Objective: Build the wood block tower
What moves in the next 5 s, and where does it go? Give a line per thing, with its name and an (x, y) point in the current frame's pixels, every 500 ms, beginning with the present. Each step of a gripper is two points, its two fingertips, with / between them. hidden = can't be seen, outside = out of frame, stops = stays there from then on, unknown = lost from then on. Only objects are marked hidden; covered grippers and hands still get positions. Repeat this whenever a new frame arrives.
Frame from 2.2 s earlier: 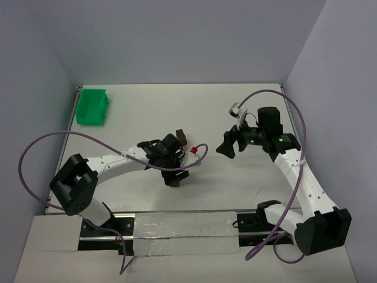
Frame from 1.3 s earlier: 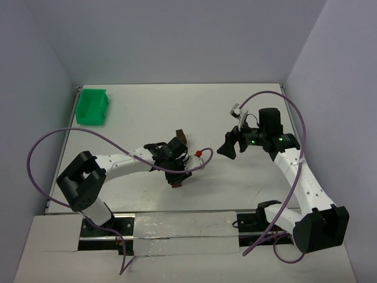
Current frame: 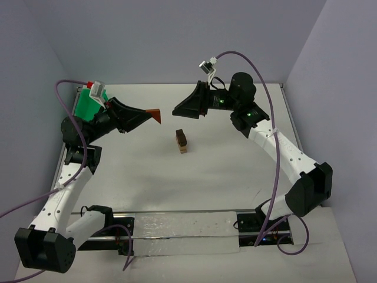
red-brown triangular wood block: (155, 115) (154, 115) (154, 116) (153, 117) (154, 118) (154, 118) (154, 118) (172, 116) hidden hidden hidden
robot's left gripper: (151, 112)/(151, 113) (150, 111)/(150, 113) (149, 113)/(149, 115) (150, 114)/(149, 115) (150, 114)/(150, 116) (150, 115)/(150, 116) (150, 115)/(150, 117) (107, 104)/(118, 95) (95, 120)/(111, 112) (101, 122)/(118, 118) (104, 122)/(121, 119)
robot's right gripper: (172, 112)/(174, 108) (159, 114)/(161, 112) (162, 114)/(159, 111) (156, 117)/(156, 113) (153, 119)/(153, 117) (154, 118)/(154, 116) (154, 117)/(154, 115) (177, 110)/(183, 109) (180, 130)/(187, 128) (181, 133)/(188, 131) (177, 133)/(184, 130)

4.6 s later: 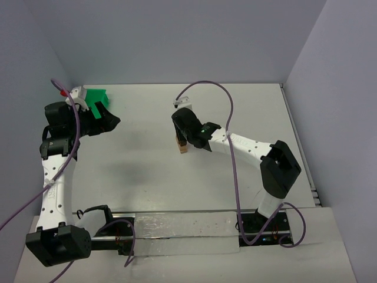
robot's right gripper: (180, 132)/(187, 130) (177, 133)/(183, 131) (175, 132)/(182, 129) (177, 132)/(183, 129) (177, 131)/(184, 129) (177, 131)/(184, 129) (178, 133)/(184, 131) (178, 134)/(185, 131) (179, 134)/(185, 131) (178, 134)/(185, 131) (171, 136)/(190, 130)

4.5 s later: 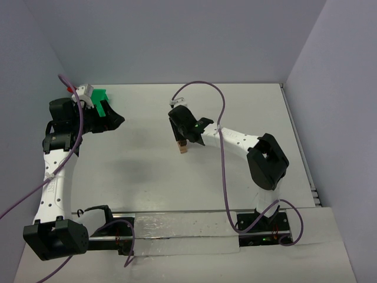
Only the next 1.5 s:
robot's left gripper: (107, 120)/(123, 118) (107, 120)/(124, 118) (108, 127)/(125, 127) (106, 130)/(125, 130)
robot's right gripper: (178, 134)/(185, 131) (171, 136)/(190, 130) (189, 107)/(210, 101) (241, 133)/(262, 134)

